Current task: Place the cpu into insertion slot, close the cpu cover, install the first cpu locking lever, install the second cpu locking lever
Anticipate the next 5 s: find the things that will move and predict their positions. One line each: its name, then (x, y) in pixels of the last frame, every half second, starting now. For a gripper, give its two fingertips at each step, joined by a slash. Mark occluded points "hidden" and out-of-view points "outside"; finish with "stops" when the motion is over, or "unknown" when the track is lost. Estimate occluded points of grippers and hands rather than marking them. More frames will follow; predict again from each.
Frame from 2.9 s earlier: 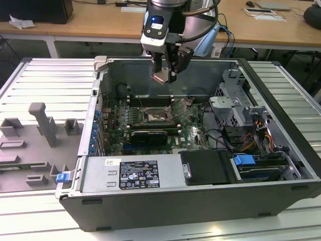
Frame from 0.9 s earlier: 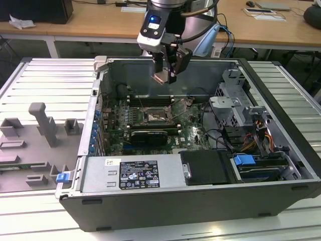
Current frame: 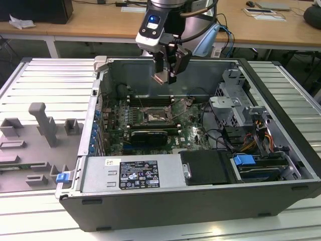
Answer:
silver CPU chip: (162, 77) (163, 77) (163, 77) (163, 77) (163, 78) (163, 78) (163, 79) (163, 80) (164, 81) (163, 85) (163, 88)
gripper: (170, 83)/(160, 74) (170, 84)/(160, 74) (170, 84)/(161, 74) (170, 84)/(161, 75) (170, 85)/(161, 75) (170, 85)/(162, 75) (170, 86)/(163, 76) (169, 87)/(163, 77) (168, 89)/(164, 78) (168, 92)/(164, 81) (168, 96)/(164, 85)

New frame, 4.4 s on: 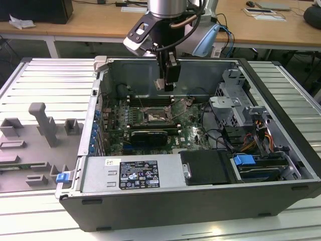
silver CPU chip: (164, 84) (163, 87) (162, 91) (162, 95) (162, 99) (162, 101) (161, 103) (161, 104) (160, 106) (159, 107) (158, 108)
gripper: (168, 91)/(164, 81) (168, 95)/(164, 85) (167, 99)/(164, 88) (166, 103)/(164, 93) (166, 107)/(163, 96) (165, 110)/(163, 99) (165, 111)/(163, 100) (165, 112)/(163, 101) (165, 113)/(163, 103) (164, 115)/(162, 104) (161, 115)/(160, 105)

